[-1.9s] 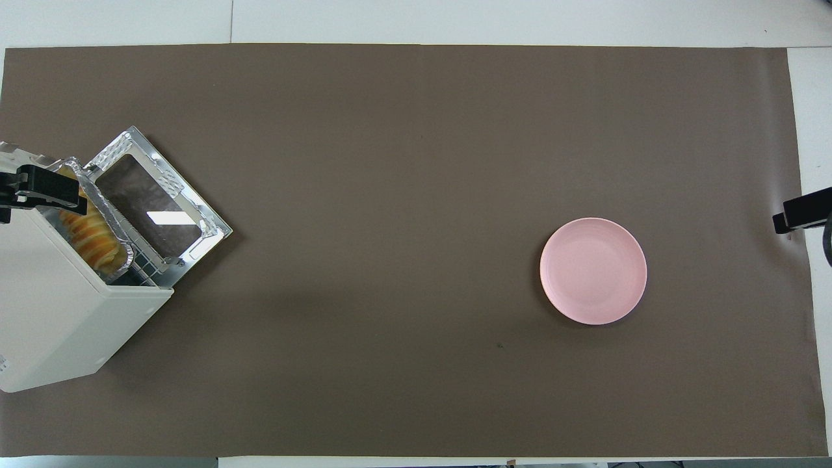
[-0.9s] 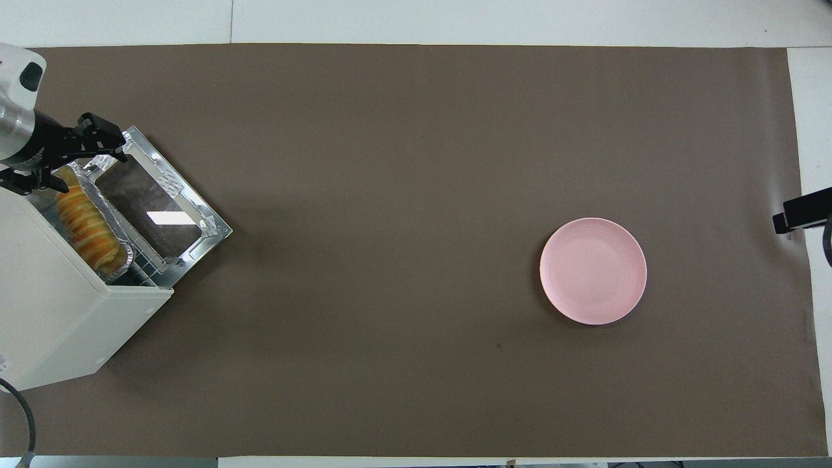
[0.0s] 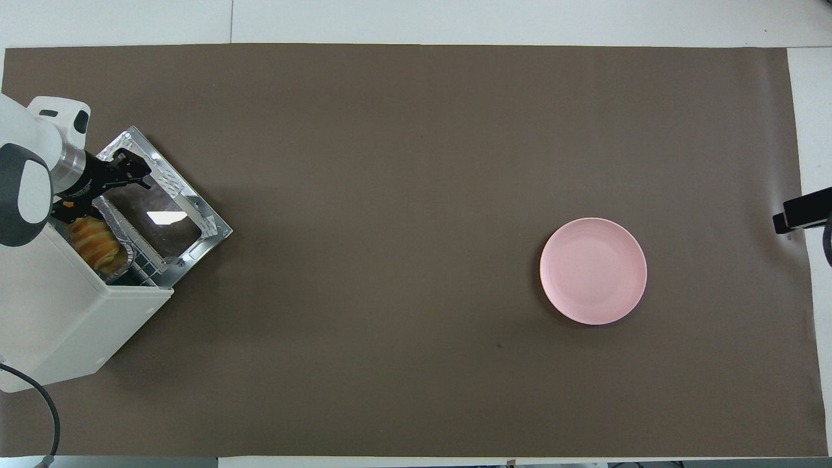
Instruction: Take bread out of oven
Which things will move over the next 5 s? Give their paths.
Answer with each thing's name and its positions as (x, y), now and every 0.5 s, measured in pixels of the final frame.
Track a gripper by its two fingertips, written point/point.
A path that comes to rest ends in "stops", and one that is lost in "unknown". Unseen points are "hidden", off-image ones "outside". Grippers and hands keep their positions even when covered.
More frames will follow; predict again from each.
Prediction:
foil tray: (87, 224) (98, 221) (188, 202) (334, 194) (351, 193) (344, 189) stops
ridged golden bread: (88, 231) (101, 225) (191, 208) (337, 196) (356, 191) (352, 186) stops
robot's left gripper: (143, 184)/(98, 213) (135, 204)/(118, 214) (196, 180)/(195, 181) (369, 204)/(368, 204) (391, 202)/(386, 201) (287, 131)/(240, 144) (101, 147)/(42, 166) (80, 192)/(15, 204) (83, 207)/(17, 216) (91, 233)/(25, 243) (93, 232)/(26, 241)
robot's right gripper: outside/(786, 221) outside/(787, 221) outside/(786, 221) outside/(788, 221) outside/(783, 222) (807, 218)/(733, 227) (641, 213)/(574, 225) (500, 180)/(448, 198) (437, 163)/(392, 182) (397, 188)/(356, 210) (400, 182)/(362, 202)

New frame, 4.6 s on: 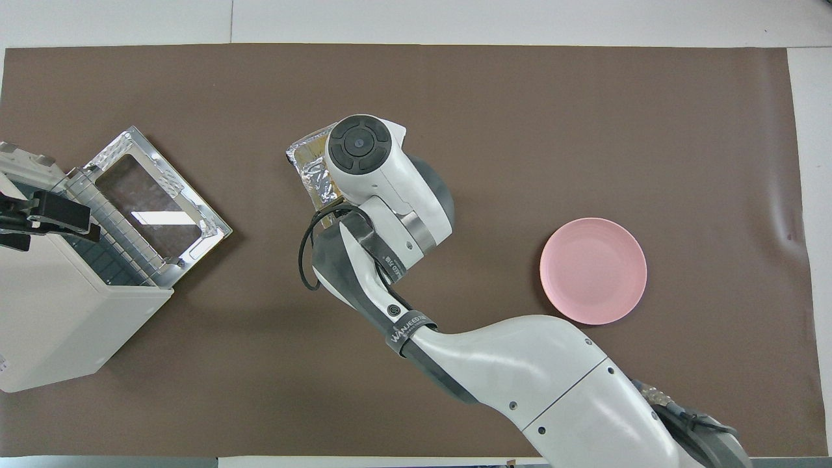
foil tray: (343, 189) (343, 185) (342, 180) (344, 172) (363, 159) (407, 144) (595, 109) (600, 117) stops
ridged golden bread: (351, 185) (350, 183) (349, 180) (353, 175) (373, 162) (417, 145) (605, 112) (602, 122) (594, 124) stops
robot's right gripper: (398, 190)/(357, 212) (397, 181)/(362, 199) (383, 187)/(378, 190) (383, 186)/(380, 187) (447, 155)/(444, 156) (584, 110)/(582, 110) (631, 128)/(629, 129) (642, 135)/(628, 137) (654, 126)/(606, 137) (623, 125)/(579, 138) (628, 118)/(589, 129)

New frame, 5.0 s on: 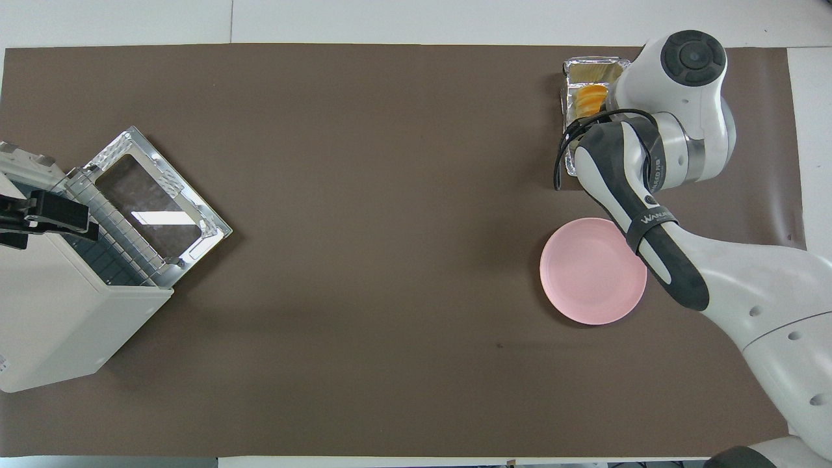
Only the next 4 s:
ridged golden bread: (594, 124) (601, 131) (607, 138) (629, 187) (628, 249) (607, 274) (604, 282) stops
robot's right gripper: (628, 117)/(588, 129) (611, 124)/(603, 126) (627, 140)/(622, 141) (645, 196)/(640, 197) (629, 270)/(624, 271) (611, 283)/(605, 284) (647, 279)/(601, 288) (765, 247)/(700, 259) outside/(768, 286)

